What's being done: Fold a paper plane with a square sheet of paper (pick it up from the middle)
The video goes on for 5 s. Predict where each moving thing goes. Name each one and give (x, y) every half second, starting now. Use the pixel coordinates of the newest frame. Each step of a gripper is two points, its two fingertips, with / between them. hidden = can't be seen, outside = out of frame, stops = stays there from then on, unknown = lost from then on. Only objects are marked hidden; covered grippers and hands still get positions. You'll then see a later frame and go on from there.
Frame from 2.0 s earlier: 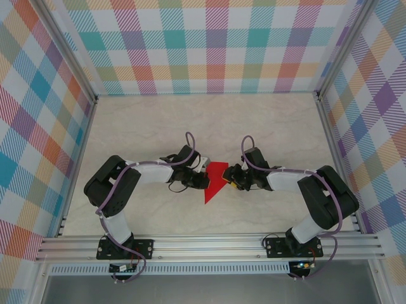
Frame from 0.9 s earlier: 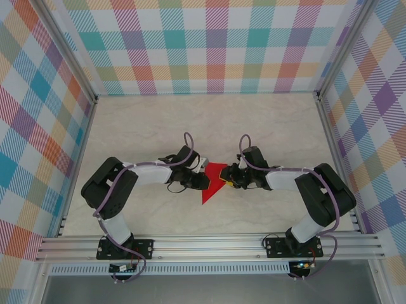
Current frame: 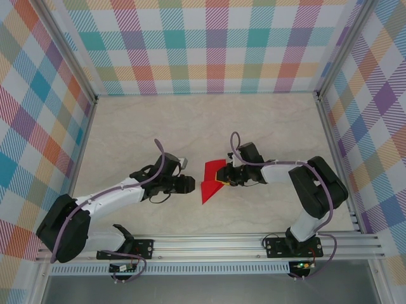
robot's left gripper: (186, 185)/(194, 185) (188, 189)/(197, 190) (201, 194)/(212, 197) (201, 191)/(211, 195) (202, 193)/(208, 195) stops

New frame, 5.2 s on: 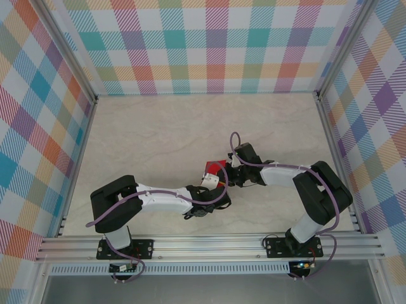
robot's right gripper: (215, 180)/(216, 180) (215, 179)/(216, 180) (215, 179)/(216, 180) (215, 179)/(216, 180) (216, 177)/(221, 180) (223, 170)/(228, 173) (212, 184)/(213, 184) (205, 180)/(206, 180) stops

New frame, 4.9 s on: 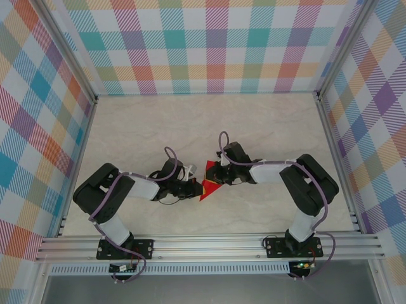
robot's right gripper: (205, 178)/(206, 179) (206, 178)/(207, 178) (205, 178)/(206, 178) (207, 170)/(209, 171) (208, 176)/(209, 177) stops

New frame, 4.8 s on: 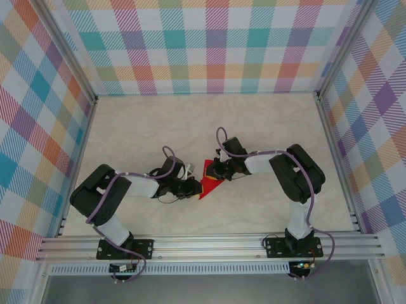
robot's left gripper: (201, 192)/(203, 192) (198, 195)/(199, 194) (193, 191)/(194, 191) (206, 186)/(208, 186) (205, 193)/(206, 192) (203, 195)/(205, 194) (201, 198)/(203, 198) (196, 202)/(197, 202) (206, 189)/(208, 188) (199, 200)/(201, 199) (198, 194)/(200, 193)

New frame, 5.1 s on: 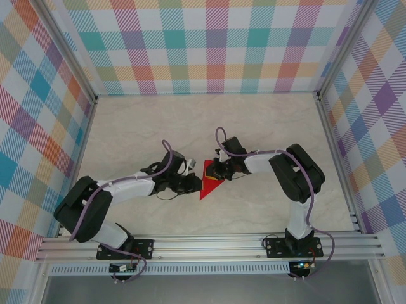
robot's right gripper: (205, 176)/(207, 177) (205, 176)/(206, 177) (211, 163)/(213, 164) (211, 175)/(211, 175) (209, 174)/(210, 174) (212, 170)/(213, 171) (217, 163)/(218, 163) (221, 157)/(222, 158) (222, 150)/(223, 151) (206, 177)/(207, 177) (210, 171)/(211, 172)

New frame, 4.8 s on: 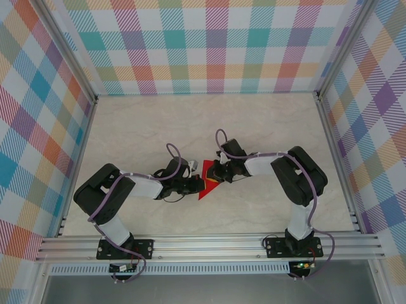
robot's left gripper: (204, 188)/(204, 188) (204, 188)/(204, 188) (203, 188)/(203, 188) (203, 188)/(203, 188) (201, 188)/(202, 188) (208, 187)/(210, 186) (200, 197)/(202, 196) (196, 205)/(198, 204) (193, 188)/(196, 187) (198, 178)/(202, 177) (197, 179)/(202, 178)
robot's right gripper: (207, 177)/(208, 178) (217, 163)/(218, 163) (220, 154)/(221, 155) (208, 171)/(209, 171) (208, 173)/(209, 174) (208, 174)/(209, 174) (208, 174)/(209, 174) (208, 174)/(209, 174) (209, 170)/(212, 172) (218, 173)/(224, 176) (217, 175)/(222, 178)

